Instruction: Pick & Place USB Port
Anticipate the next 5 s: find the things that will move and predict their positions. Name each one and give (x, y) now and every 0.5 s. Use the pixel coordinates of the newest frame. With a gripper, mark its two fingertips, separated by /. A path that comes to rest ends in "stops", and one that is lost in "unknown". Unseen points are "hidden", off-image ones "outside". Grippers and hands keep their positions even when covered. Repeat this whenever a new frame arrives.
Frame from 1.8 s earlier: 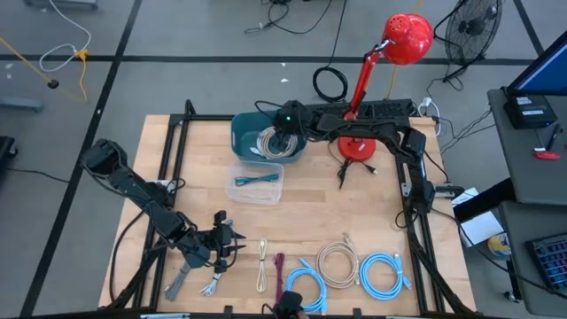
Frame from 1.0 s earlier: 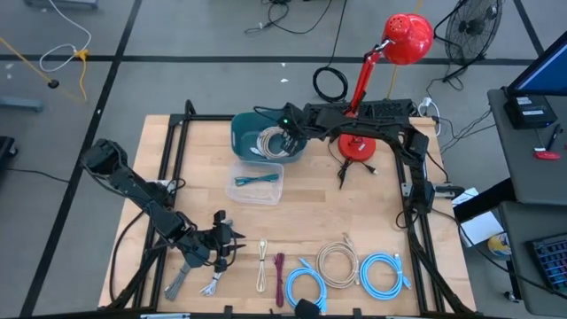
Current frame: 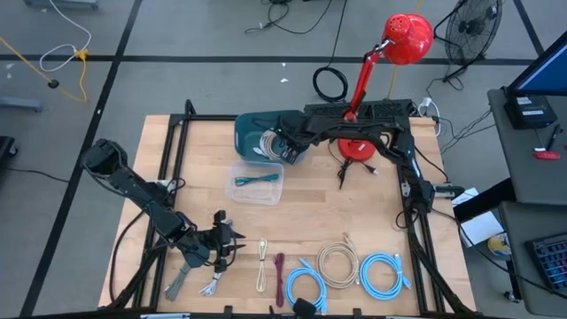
robot's left gripper: (245, 238)/(245, 246) (245, 238)/(245, 246) (245, 239)/(245, 247) (245, 240)/(245, 247) (234, 241)/(235, 248) (208, 234)/(211, 242) (209, 227)/(214, 241) (213, 233)/(214, 236) (222, 199)/(222, 199) (238, 168)/(238, 169) (256, 181)/(256, 181)
robot's right gripper: (294, 141)/(294, 141) (289, 137)/(289, 137) (278, 137)/(278, 137) (285, 189)/(285, 189) (284, 200)/(284, 200) (293, 180)/(295, 177) (292, 182)/(296, 176) (292, 182)/(296, 177) (293, 182)/(296, 177) (307, 169)/(311, 165) (321, 164)/(323, 163)

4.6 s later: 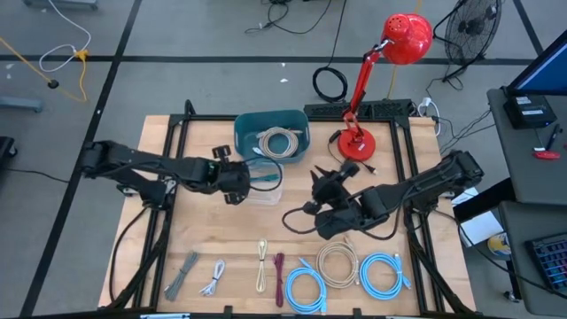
robot's left gripper: (241, 169)/(241, 169) (256, 182)/(256, 183) (254, 190)/(254, 190) (252, 192)/(252, 193) (252, 194)/(252, 196) (252, 192)/(252, 194) (252, 190)/(251, 196) (246, 184)/(246, 193) (247, 174)/(247, 183) (218, 211)/(218, 221) (185, 255)/(188, 265)
robot's right gripper: (312, 167)/(315, 164) (322, 163)/(323, 163) stops

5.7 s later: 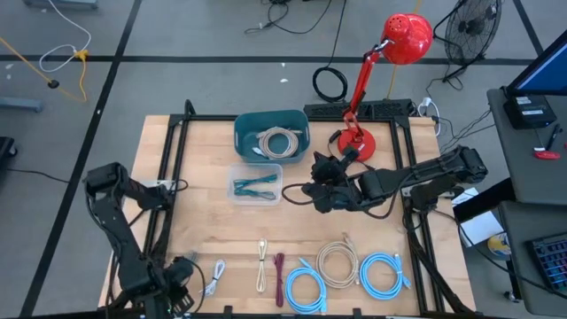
robot's left gripper: (177, 283)/(183, 291) (177, 281)/(183, 289) (173, 282)/(179, 290) (177, 266)/(182, 275) (176, 260)/(182, 268) (182, 262)/(187, 270) (194, 258)/(195, 259) (217, 208)/(217, 209) (246, 171)/(246, 172) (261, 180)/(261, 181) (263, 186)/(263, 186)
robot's right gripper: (315, 151)/(315, 150) (310, 150)/(311, 149) (308, 152)/(308, 152) (307, 153)/(307, 153) (307, 153)/(307, 153) (307, 153)/(307, 153) (307, 153)/(307, 153) (306, 154)/(306, 153) (319, 150)/(319, 149) (332, 146)/(332, 146) (330, 146)/(331, 146)

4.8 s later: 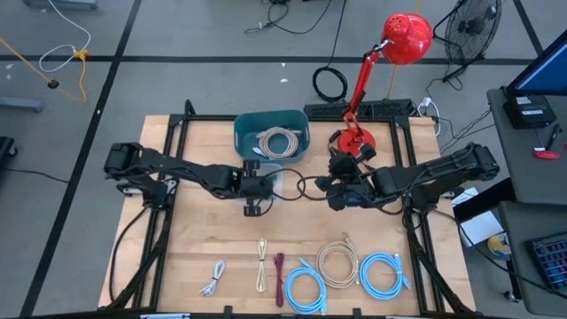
robot's left gripper: (264, 185)/(264, 186) (263, 182)/(263, 183) (265, 182)/(265, 184) (260, 179)/(260, 187) (258, 172)/(259, 180) (256, 225)/(254, 234) (239, 240)/(238, 250) (237, 234)/(236, 243) (240, 228)/(239, 237) stops
robot's right gripper: (330, 146)/(331, 146) (329, 146)/(330, 146) (328, 147)/(329, 147) (328, 147)/(329, 147) (328, 147)/(329, 147) (312, 167)/(313, 166) (312, 232)/(312, 231) (353, 258)/(354, 257) (332, 251)/(332, 250) (324, 250)/(324, 249) (319, 249)/(319, 249)

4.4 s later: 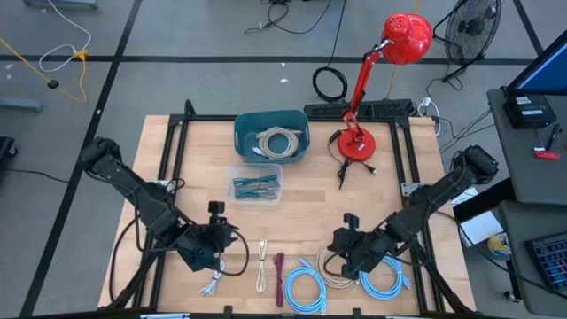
beige coiled cable: (338, 264) (338, 264) (338, 264) (338, 264) (338, 266) (338, 267) (337, 266) (307, 207) (282, 157) (276, 144) (272, 143)
robot's left gripper: (240, 228)/(239, 237) (240, 228)/(240, 237) (237, 236)/(236, 245) (234, 237)/(233, 247) (232, 245)/(231, 254) (228, 252)/(226, 261) (228, 253)/(226, 262) (230, 216)/(231, 225) (226, 207)/(228, 215) (226, 207)/(229, 216) (236, 207)/(239, 215)
robot's right gripper: (327, 249)/(327, 248) (317, 247)/(317, 246) (315, 264)/(315, 262) (329, 261)/(333, 250) (339, 264)/(348, 253) (349, 264)/(359, 255) (347, 252)/(349, 250) (311, 190)/(312, 188) (292, 133)/(293, 131) (279, 114)/(280, 112) (275, 129)/(275, 127)

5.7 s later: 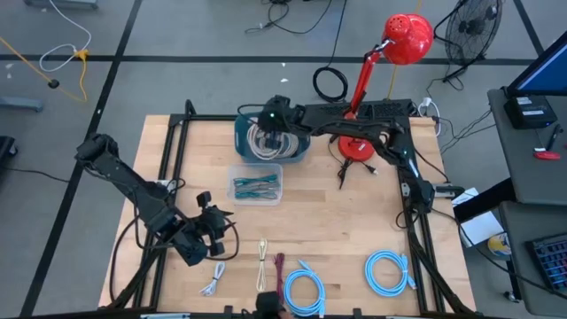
beige coiled cable: (268, 140) (265, 145) (260, 148) stops
robot's left gripper: (234, 214)/(236, 222) (234, 213)/(236, 221) (234, 212)/(236, 221) (232, 212)/(234, 220) (234, 209)/(236, 217) (240, 204)/(242, 212) (246, 203)/(247, 211) (246, 205)/(247, 213) (246, 210)/(246, 218) stops
robot's right gripper: (266, 121)/(266, 119) (263, 129)/(263, 127) (256, 131)/(258, 120) (262, 138)/(263, 129) (289, 195)/(290, 185) (333, 239)/(334, 231) (373, 270)/(378, 262) (387, 267)/(394, 260) (392, 263)/(402, 251) (389, 266)/(398, 256) (394, 253)/(394, 252)

